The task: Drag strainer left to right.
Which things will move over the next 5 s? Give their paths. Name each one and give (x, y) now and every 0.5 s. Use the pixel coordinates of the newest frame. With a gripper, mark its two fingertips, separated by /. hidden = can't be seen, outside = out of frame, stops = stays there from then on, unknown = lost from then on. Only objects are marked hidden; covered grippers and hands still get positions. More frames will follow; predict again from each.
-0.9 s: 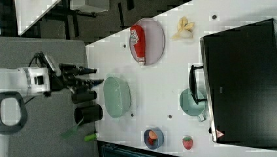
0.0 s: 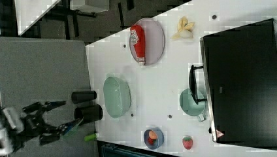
green oval strainer: (117, 97) (117, 97) (117, 97) (117, 97) (117, 97) (120, 97) (125, 96) (134, 95) (142, 94) (152, 93) (162, 92)
black robot gripper: (66, 102)/(82, 120) (80, 102)/(90, 119) (94, 102)/(98, 118) (109, 96)/(112, 112) (119, 89)/(122, 107) (121, 90)/(125, 108) (128, 88)/(131, 107) (137, 85)/(139, 104) (146, 81)/(148, 102) (159, 80)/(160, 102) (171, 79)/(172, 102)

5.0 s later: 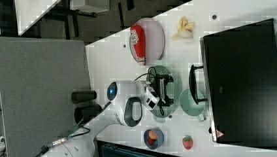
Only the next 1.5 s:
black robot gripper: (172, 79)/(173, 101) (153, 79)/(158, 98) (131, 81)/(141, 97) (90, 96)/(101, 117)

